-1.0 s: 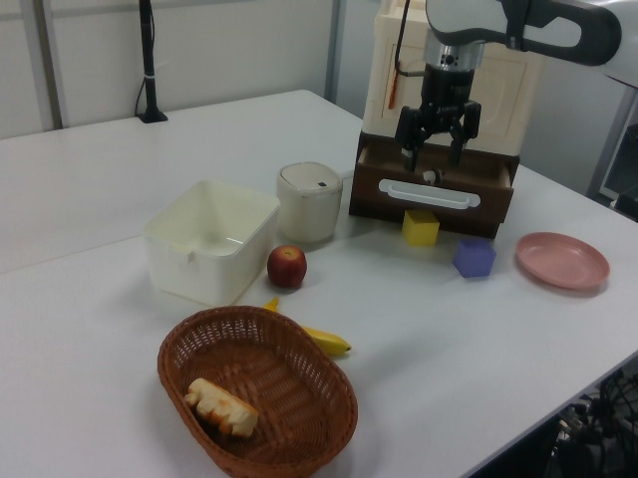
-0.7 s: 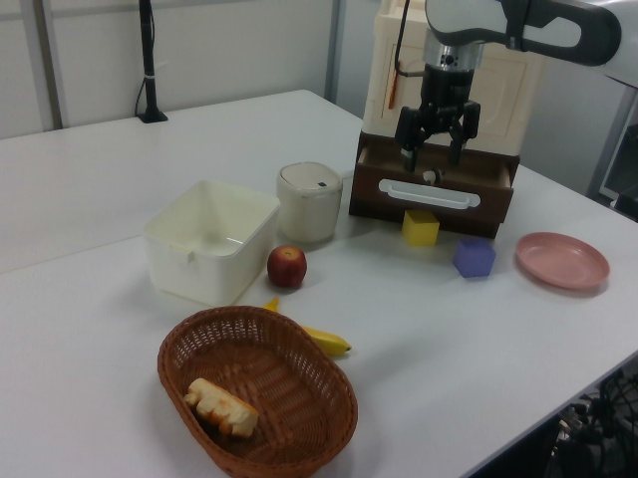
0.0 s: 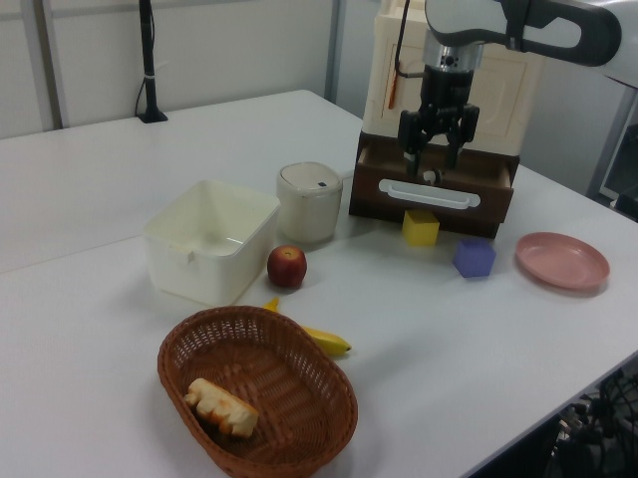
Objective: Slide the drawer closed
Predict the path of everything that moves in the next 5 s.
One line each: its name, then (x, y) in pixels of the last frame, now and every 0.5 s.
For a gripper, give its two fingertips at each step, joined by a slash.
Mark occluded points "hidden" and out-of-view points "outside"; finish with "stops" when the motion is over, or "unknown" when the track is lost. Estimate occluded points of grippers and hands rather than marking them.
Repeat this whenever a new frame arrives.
brown drawer with white handle: (434, 189) (434, 189) (434, 189) (434, 189) (434, 189) (434, 189) (434, 188) (435, 186) (436, 181) (437, 177) (438, 175)
gripper: (449, 167)/(413, 173) (419, 188)/(419, 188) (401, 197)/(401, 197) (398, 213)/(397, 213) (408, 206)/(408, 206) (409, 205)/(409, 205) (411, 204)/(411, 204) (416, 202)/(416, 202) (426, 194)/(426, 194) (434, 185)/(434, 185) (436, 185)/(436, 185)

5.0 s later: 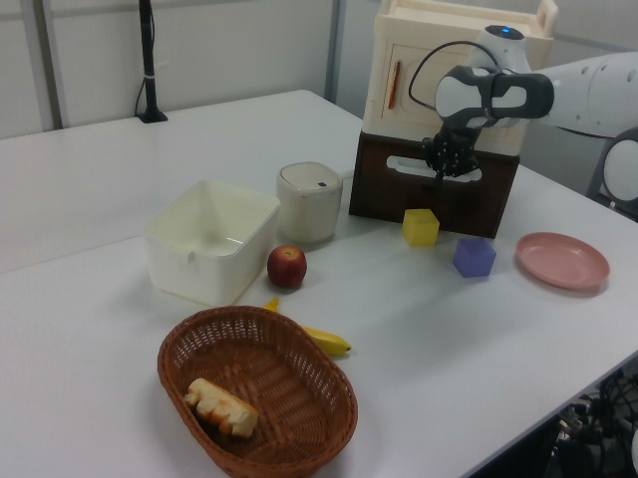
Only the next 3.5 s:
gripper: (437, 185)/(437, 184) (440, 182)/(439, 182) (385, 195)/(385, 195) (332, 184)/(332, 184) (381, 159)/(358, 165) (436, 141)/(401, 156) (435, 152)/(401, 166) (440, 158)/(406, 173)

